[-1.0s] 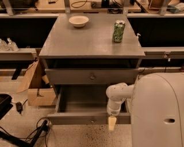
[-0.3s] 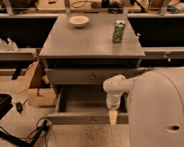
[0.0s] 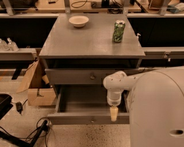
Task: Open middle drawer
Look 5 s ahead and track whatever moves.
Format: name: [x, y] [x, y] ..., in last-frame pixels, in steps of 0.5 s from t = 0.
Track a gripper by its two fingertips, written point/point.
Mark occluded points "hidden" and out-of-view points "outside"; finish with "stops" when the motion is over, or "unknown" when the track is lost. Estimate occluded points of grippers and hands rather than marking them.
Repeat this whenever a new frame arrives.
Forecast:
grey drawer with round knob: [92, 105] [92, 105] [92, 105] [92, 105] [92, 105] [92, 106] [92, 108] stops
robot gripper: [114, 121]/[114, 119] [114, 110]/[114, 108] [113, 101]/[113, 99] [112, 104]/[111, 102] [110, 107]/[110, 104] [110, 112]/[110, 110] [111, 114]/[110, 112] [111, 116]/[111, 113] stops

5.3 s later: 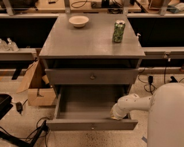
robot gripper: [112, 117]/[111, 114] [113, 121]/[110, 105] [113, 122]/[110, 103] [113, 122]/[110, 107] [113, 117]/[111, 109] [115, 108]/[114, 106] [123, 98]/[123, 95] [132, 88]/[132, 86] [143, 81]/[143, 78] [144, 83]/[143, 78] [144, 86]/[143, 78]

